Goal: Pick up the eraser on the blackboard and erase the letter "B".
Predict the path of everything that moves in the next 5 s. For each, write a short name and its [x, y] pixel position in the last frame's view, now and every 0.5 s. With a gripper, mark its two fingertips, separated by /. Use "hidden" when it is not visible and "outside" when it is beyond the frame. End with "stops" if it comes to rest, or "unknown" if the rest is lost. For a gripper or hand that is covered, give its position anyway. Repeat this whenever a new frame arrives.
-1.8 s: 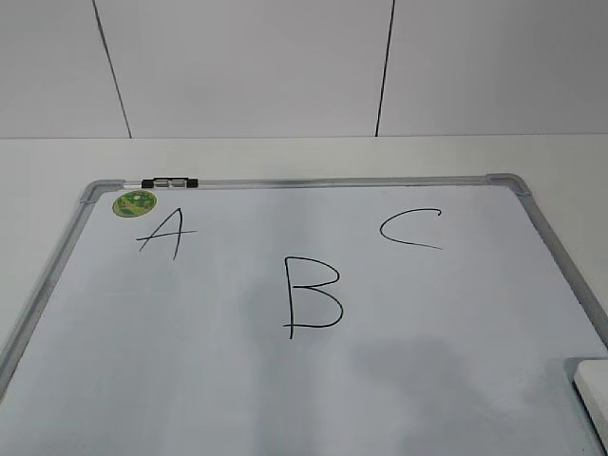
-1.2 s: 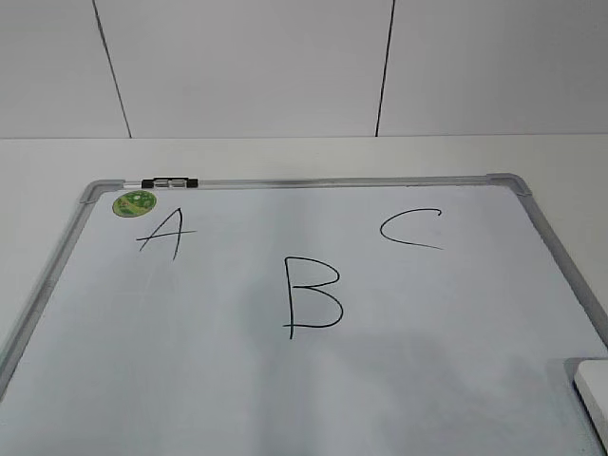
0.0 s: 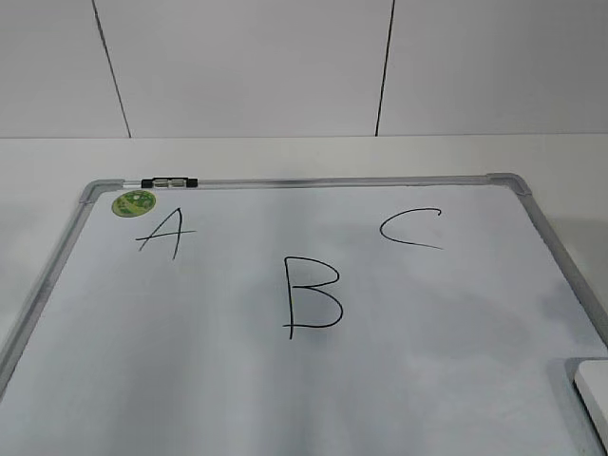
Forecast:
robot's left gripper: outside outside/[8, 220] [50, 243]/[73, 243] [76, 256]/[97, 255] [83, 258]/[103, 257] [86, 267]/[101, 267] [90, 269]/[95, 269] stops

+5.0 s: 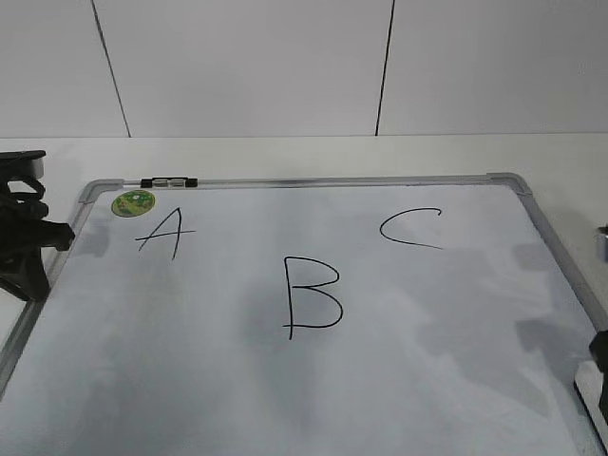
white eraser: [606, 418] [606, 418] [606, 418] [606, 418] [606, 384] [595, 330] [504, 320] [413, 311] [328, 303] [322, 304] [315, 306]
robot's right gripper: outside [606, 430]/outside [603, 449]/outside [606, 448]/outside [594, 413]/outside [569, 324]/outside [465, 251]/[525, 242] [332, 229]/[381, 216] [295, 306]/[340, 287] [288, 314]/[333, 292] [277, 317]/[326, 291]

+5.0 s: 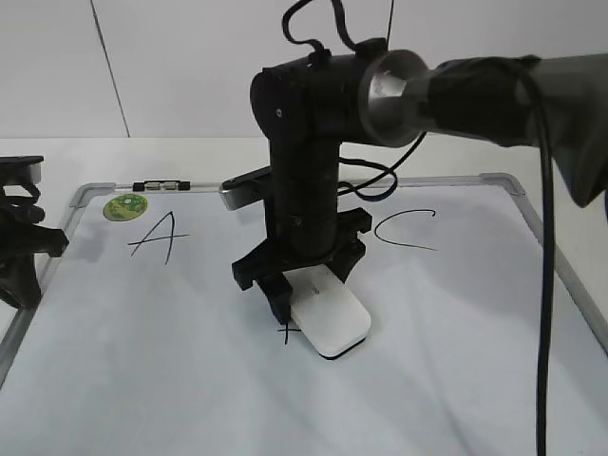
white eraser: [315, 306] [303, 308] [303, 308] [303, 308] [303, 308] [303, 308] [304, 308] [304, 306] [302, 304] [298, 304] [295, 306]
robot's right gripper: [277, 317]/[326, 291] [254, 296]/[309, 271] [271, 270]/[328, 241] [281, 299]/[331, 266] [278, 298]/[325, 266] [272, 300]/[320, 269] [273, 313]/[321, 282] [278, 325]/[323, 295] [275, 320]/[318, 291] [257, 332]/[302, 305] [275, 323]/[318, 294]

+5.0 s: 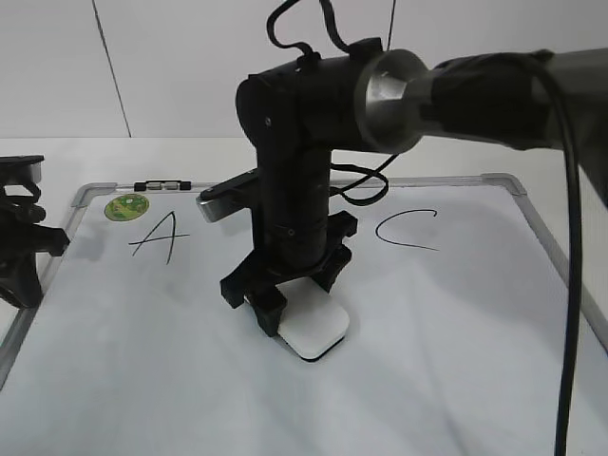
white eraser: [295, 306] [326, 284] [357, 262] [272, 319] [266, 327] [315, 284] [336, 261] [391, 209] [510, 208] [589, 222] [571, 234]
robot's right gripper: [275, 323]/[318, 294] [305, 300]/[349, 281] [333, 280]/[376, 266] [243, 349]/[288, 317] [218, 375]/[266, 338] [303, 296]/[347, 280] [308, 279]/[352, 265] [336, 198]/[383, 181] [493, 216]/[551, 203] [547, 221]/outside [545, 231]/[605, 228]

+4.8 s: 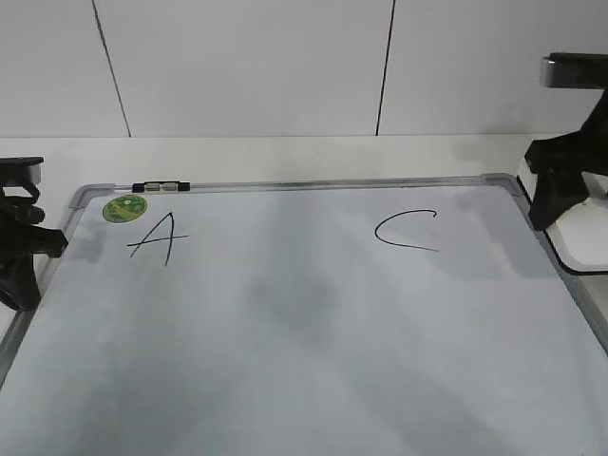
white eraser: [578, 219] [563, 251] [561, 262] [553, 274] [543, 286] stops
robot's left gripper: [82, 279]/[86, 279] [82, 279]/[86, 279] [82, 279]/[86, 279] [82, 279]/[86, 279] [83, 279]/[86, 279] [82, 280]/[86, 280] [71, 286]/[95, 286] [30, 253]/[58, 256] outside outside outside
robot's right gripper: [543, 220]/[603, 219] [534, 252]/[591, 250] [534, 265]/[589, 261] [529, 269]/[587, 266] [530, 273]/[593, 269] [514, 203]/[572, 203] [522, 168]/[581, 170] [551, 108]/outside outside outside outside

